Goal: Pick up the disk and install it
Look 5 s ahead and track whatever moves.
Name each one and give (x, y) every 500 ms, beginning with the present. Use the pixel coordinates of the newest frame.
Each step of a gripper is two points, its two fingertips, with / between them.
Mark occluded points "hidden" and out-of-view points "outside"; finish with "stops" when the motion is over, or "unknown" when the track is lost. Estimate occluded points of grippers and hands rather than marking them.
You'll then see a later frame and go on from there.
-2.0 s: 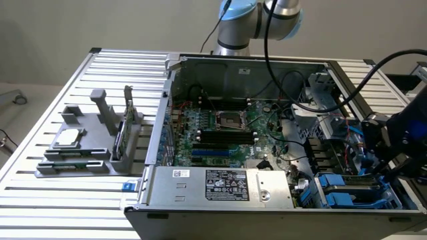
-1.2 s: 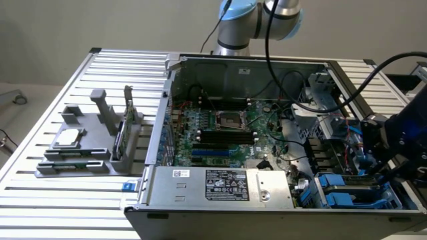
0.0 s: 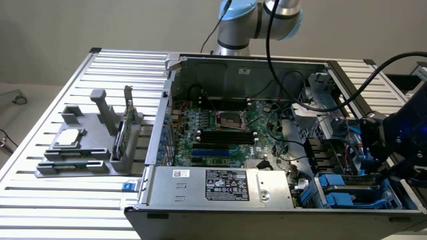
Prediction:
black gripper: (365, 176)/(370, 182) (364, 176)/(368, 182) (362, 177)/(366, 181) (361, 177)/(365, 181) (360, 177)/(363, 180) (359, 177)/(362, 180) (358, 176)/(361, 179) (358, 175)/(360, 178) (357, 172)/(360, 175) (356, 169)/(359, 172) (355, 167)/(358, 171)

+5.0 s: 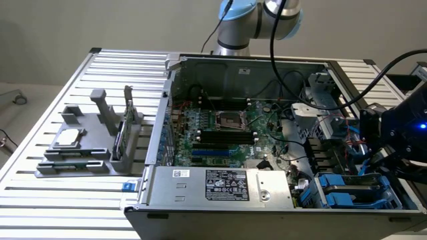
black gripper: (355, 167)/(358, 171) (354, 167)/(357, 170) (351, 163)/(354, 167) (349, 160)/(351, 164) (347, 157)/(349, 161) (346, 157)/(348, 160) (345, 156)/(347, 159) (343, 155)/(345, 158) (340, 154)/(342, 158) (341, 156)/(343, 159) (344, 158)/(346, 161)

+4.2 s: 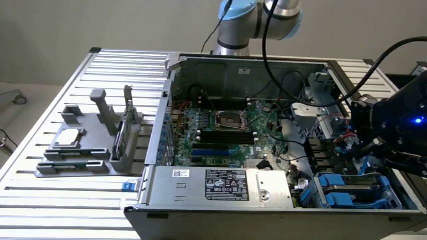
black gripper: (340, 154)/(342, 157) (342, 157)/(344, 160) (345, 159)/(347, 163) (347, 162)/(349, 165) (350, 164)/(352, 167) (352, 165)/(354, 169) (353, 167)/(355, 170) (355, 168)/(357, 171) (357, 170)/(359, 173) (359, 173)/(361, 176) (359, 173)/(361, 177)

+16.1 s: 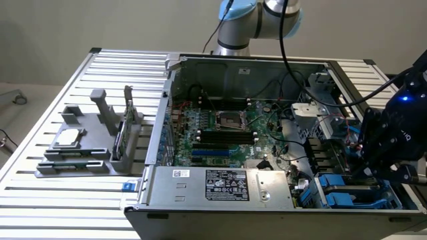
black gripper: (351, 173)/(353, 177) (351, 173)/(353, 176) (351, 172)/(353, 175) (351, 171)/(353, 174) (352, 170)/(354, 173) (353, 170)/(355, 173) (354, 170)/(356, 173) (356, 170)/(358, 173) (358, 170)/(360, 173) stops

